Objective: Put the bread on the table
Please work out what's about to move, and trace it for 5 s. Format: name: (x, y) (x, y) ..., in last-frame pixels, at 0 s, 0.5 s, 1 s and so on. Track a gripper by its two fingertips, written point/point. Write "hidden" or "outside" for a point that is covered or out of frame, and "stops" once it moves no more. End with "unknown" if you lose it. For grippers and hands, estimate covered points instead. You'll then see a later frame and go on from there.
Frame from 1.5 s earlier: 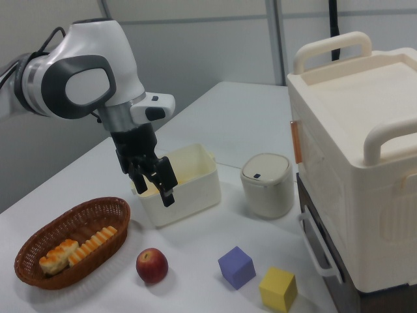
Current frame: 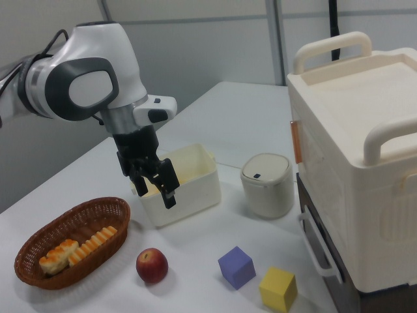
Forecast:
thick bread with toasted top: (59, 257) (59, 257) (59, 257) (59, 257) (59, 257) (59, 257) (59, 257) (59, 257) (58, 255) (55, 252) (72, 248)
gripper: (171, 206)/(146, 195) (176, 207)/(151, 196) (177, 207)/(150, 197) (167, 208)/(139, 198) (133, 207)/(106, 201) (89, 224)/(63, 216) (72, 248)/(47, 240) (68, 259)/(45, 251) (61, 261)/(40, 255) (61, 262)/(53, 261) (51, 235)/(42, 233)

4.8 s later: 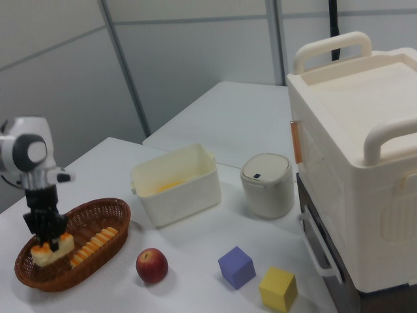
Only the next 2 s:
thick bread with toasted top: (53, 250) (93, 246) (134, 242) (158, 254) (170, 276)
gripper: (54, 252)/(46, 251) (84, 232)/(74, 230) (138, 240)/(126, 237) (173, 237)/(148, 231) (178, 216)/(151, 211)

